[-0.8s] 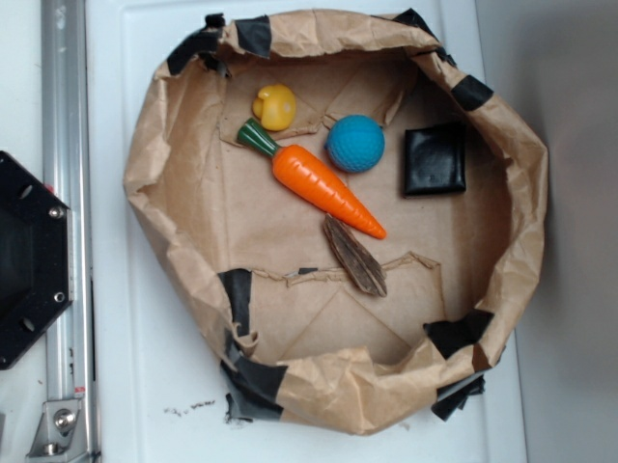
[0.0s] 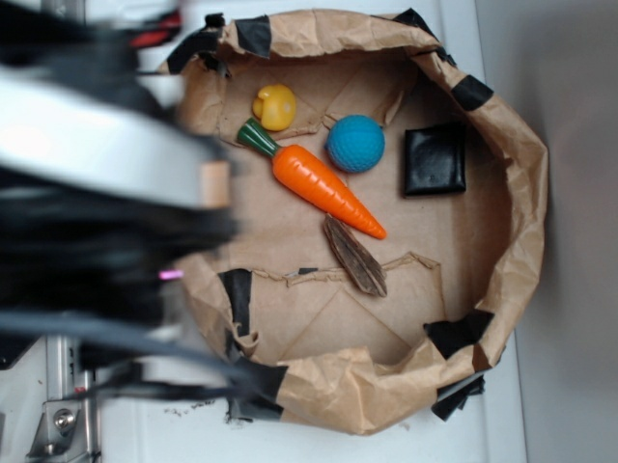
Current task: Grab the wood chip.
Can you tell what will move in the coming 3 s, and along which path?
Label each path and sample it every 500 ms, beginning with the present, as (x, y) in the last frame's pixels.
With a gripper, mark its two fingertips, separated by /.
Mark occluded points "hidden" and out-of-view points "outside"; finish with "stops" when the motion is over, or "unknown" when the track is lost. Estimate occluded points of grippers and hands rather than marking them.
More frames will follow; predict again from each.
orange toy carrot: (312, 180) (312, 180) hidden hidden hidden hidden (297, 174)
black robot gripper: (159, 130)/(159, 227) (343, 134)/(339, 230) (375, 148)/(367, 241) (380, 165)/(369, 253) (377, 183)/(365, 265) (374, 201)/(360, 277) (372, 212)/(357, 285)

